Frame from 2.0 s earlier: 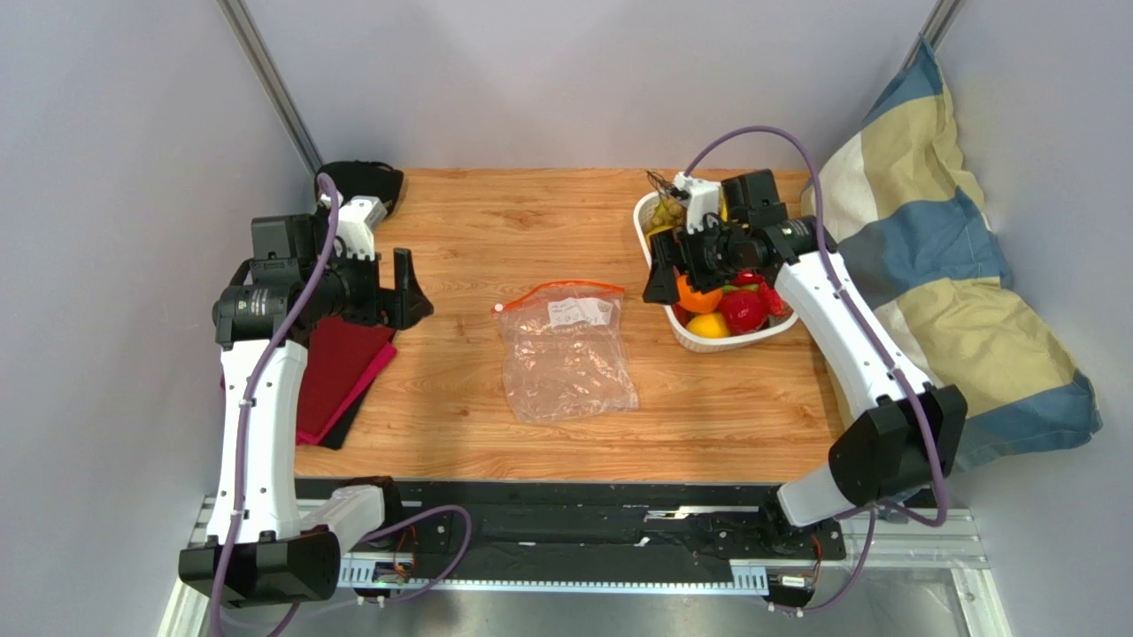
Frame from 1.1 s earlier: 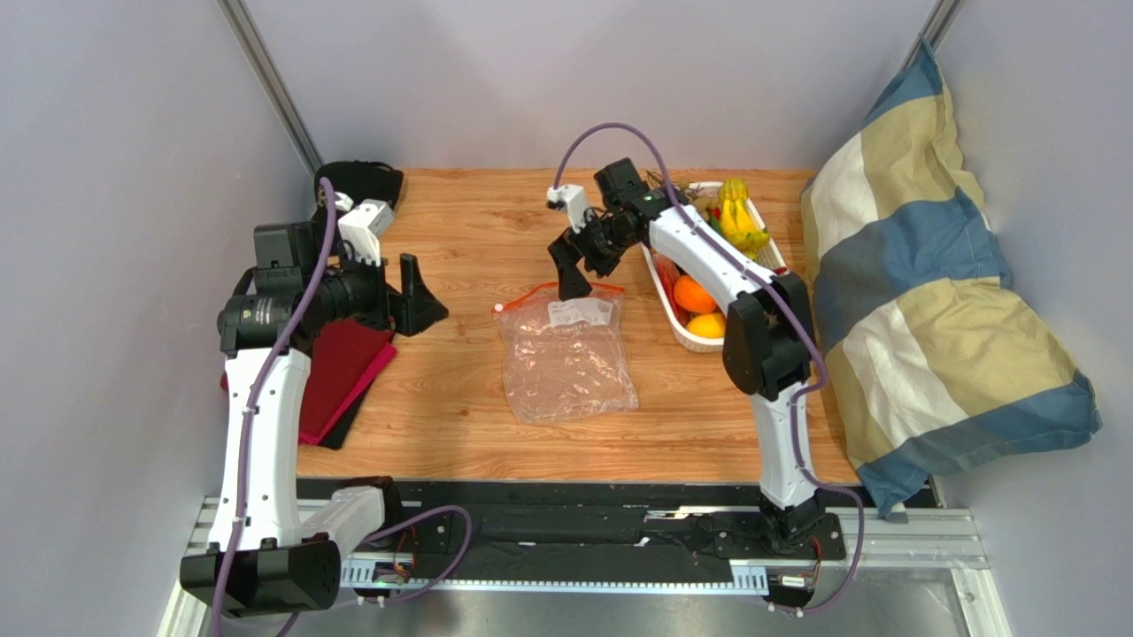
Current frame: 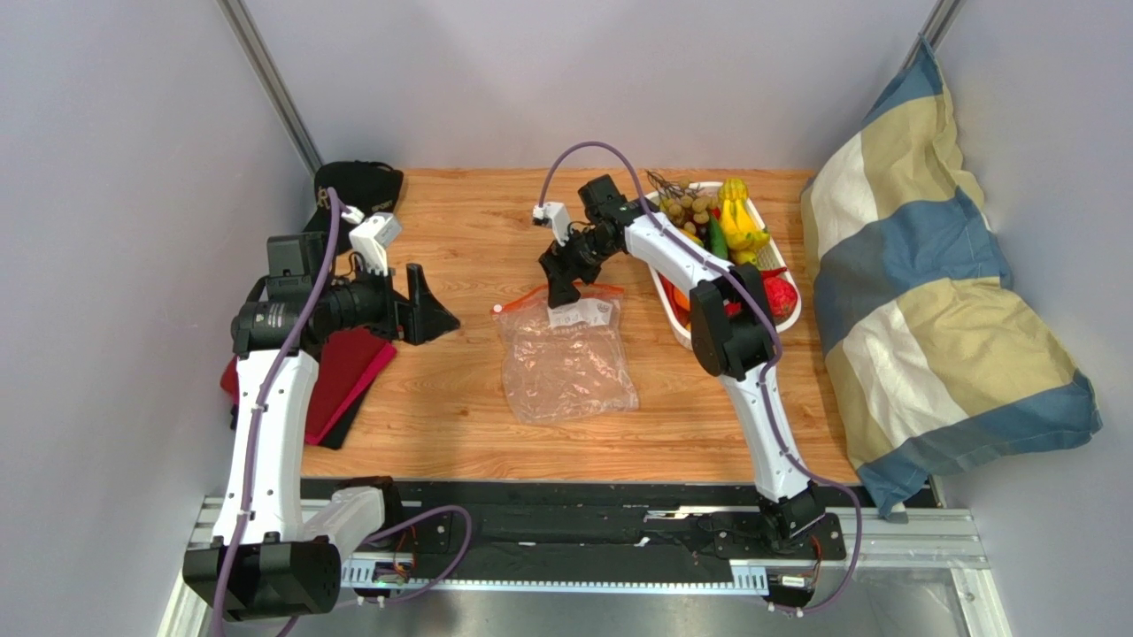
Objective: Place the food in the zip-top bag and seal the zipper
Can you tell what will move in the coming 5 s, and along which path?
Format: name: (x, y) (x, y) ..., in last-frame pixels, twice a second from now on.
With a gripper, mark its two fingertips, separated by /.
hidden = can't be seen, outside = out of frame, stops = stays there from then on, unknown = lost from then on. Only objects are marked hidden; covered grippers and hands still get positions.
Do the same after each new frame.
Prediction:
clear zip-top bag with orange zipper: (566, 352) (554, 368) (538, 307) (549, 329) (539, 338) (538, 368) (538, 370) (542, 361) (538, 363) (531, 349) (536, 336)
robot's left gripper: (423, 312)/(458, 321) (420, 298)/(455, 305) (381, 241)/(427, 258) (456, 318)/(481, 349) (494, 305)/(517, 334) (514, 313)/(532, 333) (529, 319)/(547, 342) (509, 324)/(509, 324) (481, 334)/(481, 334) (498, 323)/(498, 323) (508, 312)/(508, 312)
robot's right gripper: (553, 304)/(568, 281) (559, 295)/(559, 295) (549, 304)/(549, 304) (548, 351)/(548, 351) (544, 350)/(544, 350) (551, 362)/(551, 362) (552, 367)/(552, 367) (584, 387)/(584, 387) (619, 375)/(619, 375) (619, 364)/(624, 305) (697, 275)/(736, 250)

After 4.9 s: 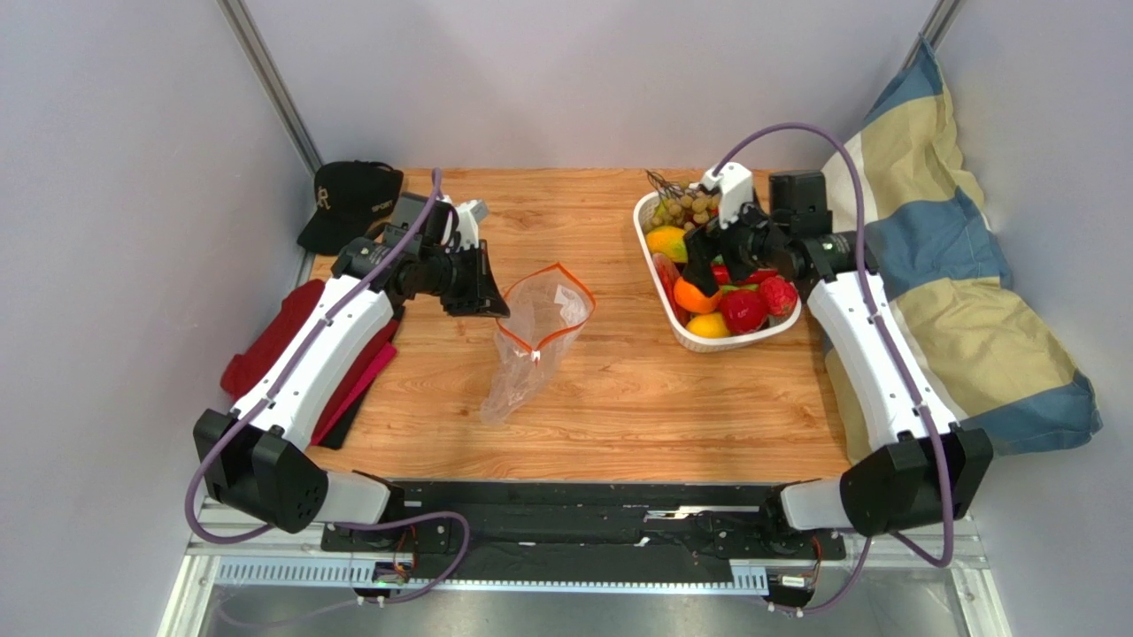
clear zip-top bag with orange zipper: (536, 336) (533, 331) (535, 338) (539, 344) (558, 349) (568, 349) stops
dark red pomegranate: (743, 310) (743, 310) (743, 311) (718, 278) (621, 258) (577, 328) (571, 354) (570, 357) (569, 357) (562, 351) (561, 350)
orange: (697, 294) (697, 294) (697, 294) (697, 294) (697, 294) (697, 294) (697, 294) (697, 294) (697, 294) hidden (614, 262)
robot's left gripper: (508, 311)/(508, 311) (508, 307)/(508, 307) (509, 314)/(509, 314) (517, 321)/(517, 321) (544, 319)/(544, 319) (553, 320)/(553, 320) (546, 324)/(546, 324) stops
robot's right gripper: (685, 276)/(722, 247) (721, 298)/(763, 279) (721, 324)/(762, 308) (720, 300)/(753, 289) (610, 268)/(630, 244) (572, 351)/(590, 310) (621, 302)/(650, 270) (692, 272)/(729, 253) (677, 312)/(707, 283) (689, 309)/(706, 288) (640, 269)/(656, 246)

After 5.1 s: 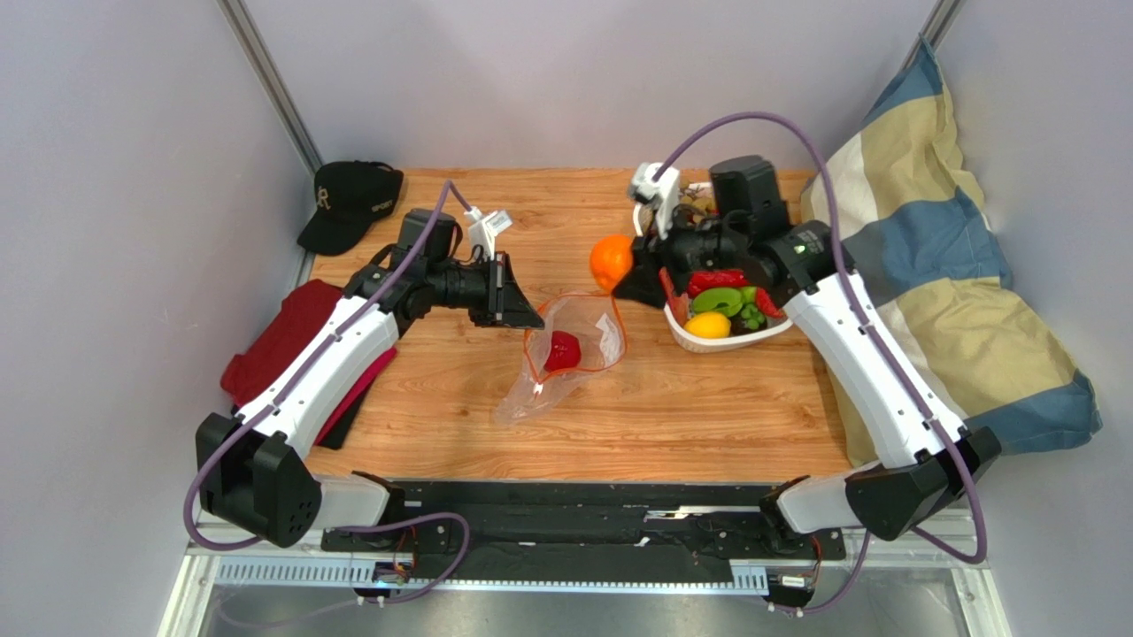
orange: (614, 262) (562, 365) (522, 380) (522, 381) (521, 382) (521, 382) (519, 384) (519, 384) (507, 386) stops
bright red apple: (775, 297) hidden (775, 297) (775, 297) (775, 297) (775, 297) (771, 289) (655, 272) (557, 378) (537, 378) (536, 378)
robot's right gripper: (616, 291)/(629, 266) (582, 357)/(596, 315) (722, 275)/(760, 258) (761, 302)/(806, 289) (762, 301)/(801, 289) (761, 301)/(796, 290) (762, 301)/(788, 294) (649, 283)/(665, 263) (583, 338)/(601, 297) (707, 237)/(747, 219) (745, 252)/(775, 215)

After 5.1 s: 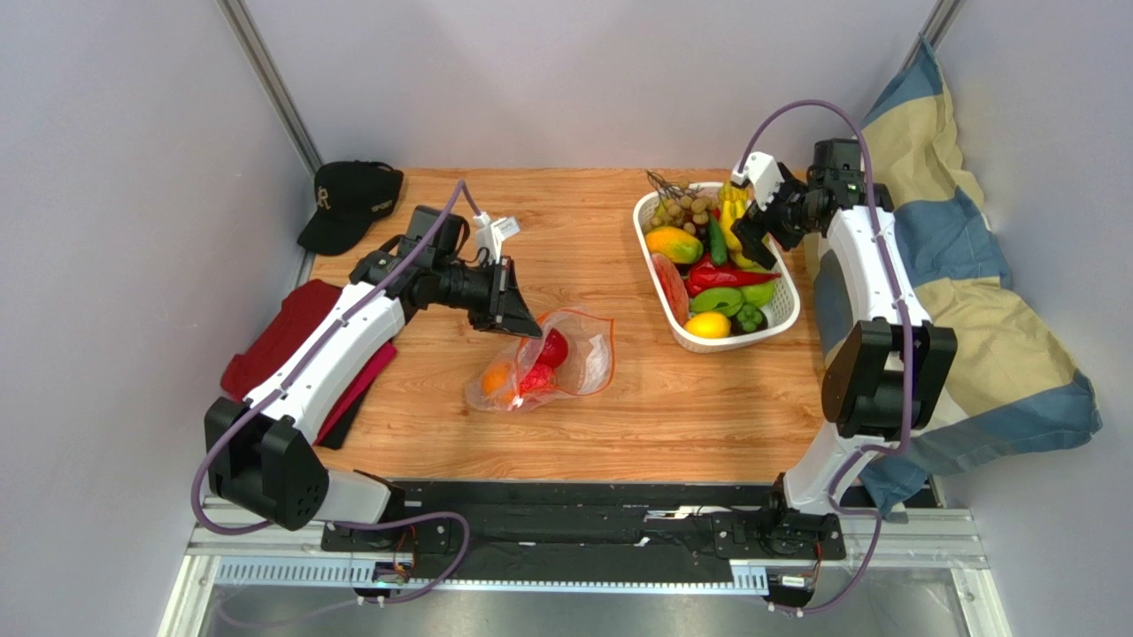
clear zip-top bag with orange zipper: (547, 363) (547, 363) (547, 361) (547, 361) (550, 360) (563, 356) (572, 352) (573, 351) (578, 356) (565, 362) (560, 367)
dark red pomegranate: (549, 349) (549, 349) (549, 347) (549, 347) (552, 348) (565, 352) (575, 351) (574, 349) (586, 358) hidden (581, 373)
orange: (501, 380) (501, 380) (501, 379) (501, 379) (506, 381) (529, 390) (539, 392) (530, 388) (546, 392) (532, 386) (529, 394)
bright red apple: (536, 379) (536, 379) (536, 377) (536, 377) (540, 378) (555, 384) (565, 385) (560, 384) (569, 384) (568, 382) hidden
bunch of yellow bananas: (740, 218) (740, 218) (740, 221) (743, 220) (741, 218) (702, 225) (661, 250) (618, 312) (593, 322) (575, 346) (566, 359)
robot's left gripper: (542, 334)/(542, 334) (542, 334)/(542, 334) (542, 331)/(542, 331) (542, 331)/(542, 331) (542, 331)/(542, 331) (544, 323)/(544, 323) (554, 314)/(554, 314) (557, 312)/(557, 312) (559, 316)/(559, 316) stops
robot's right gripper: (746, 254)/(773, 216) (749, 260)/(759, 233) (754, 250)/(759, 237) (758, 245)/(763, 233) (765, 230)/(772, 219) (741, 212)/(750, 204) (680, 242)/(681, 240) (666, 283)/(664, 280) (630, 293)/(630, 296) (600, 328)/(602, 327) (584, 324)/(587, 325)

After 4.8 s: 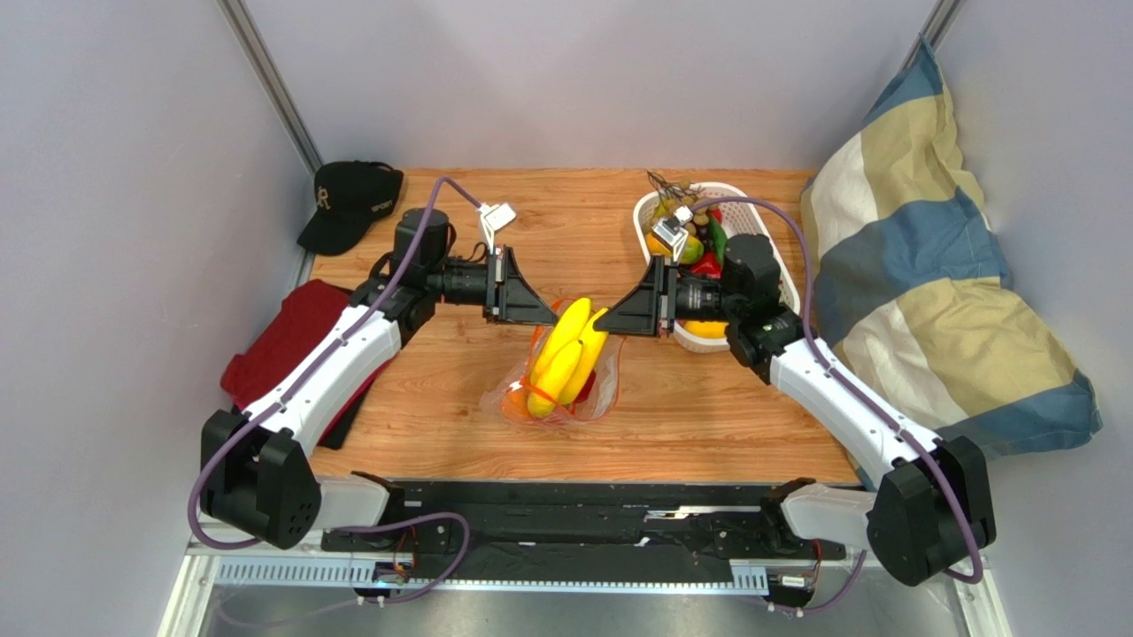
clear zip-top bag with orange zipper: (559, 366) (561, 368) (555, 357) (549, 355) (540, 354) (538, 353) (546, 351) (550, 379) (549, 392) stops
dark red pomegranate: (577, 375) (586, 370) hidden hidden (556, 334) (556, 334) hidden hidden (579, 395) stops
orange: (524, 398) (538, 388) (529, 376) (526, 366) (514, 343) (512, 338) (516, 358) (520, 429) (513, 447) stops
bright red apple: hidden (570, 398) (552, 384) (543, 376) (539, 362) (538, 359) (538, 368) hidden hidden hidden hidden
bunch of yellow bananas: (566, 357) (566, 363) (579, 346) (571, 365) (566, 366) (565, 366) (567, 362) (545, 408) (536, 425) (542, 425) (545, 420)
robot's left gripper: (560, 320)/(560, 320) (552, 318)/(552, 318) (550, 310)/(550, 310) (549, 309)/(549, 309) (549, 309)/(549, 309) (549, 310)/(549, 310) (547, 316)/(547, 316) (544, 318)/(544, 318) (536, 339)/(536, 339) stops
robot's right gripper: (594, 323)/(595, 325) (585, 339)/(589, 337) (593, 331)/(598, 324) (572, 402)/(589, 354) (590, 452)/(582, 417) (568, 448)/(558, 420) (574, 424)/(574, 424) (564, 382)/(564, 382) (567, 415)/(567, 415) (585, 432)/(576, 380) (644, 287)/(673, 246)

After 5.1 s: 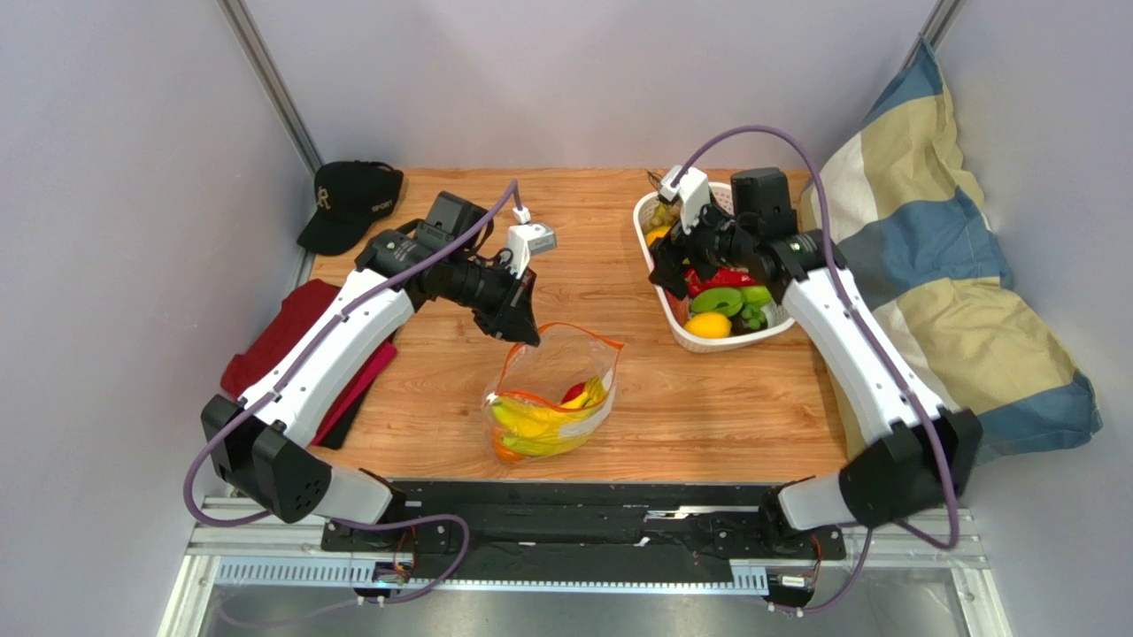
orange-green mango: (674, 244) (674, 244) (674, 244) (677, 243) (683, 238) (608, 314) (570, 391) (551, 389) stops
watermelon slice: (669, 287) (669, 287) (669, 287) (669, 287) (669, 287) (669, 287) (669, 287) (669, 287) (669, 287) (671, 288) (687, 263)
robot's right gripper: (650, 279)/(680, 242) (670, 261)/(692, 223) (672, 269)/(685, 234) (686, 259)/(694, 239) (698, 252)/(708, 229) (632, 336)/(630, 303) (600, 383)/(586, 317) (642, 259)/(673, 223) (642, 258)/(676, 247) (658, 253)/(669, 251) (688, 225)/(690, 225)

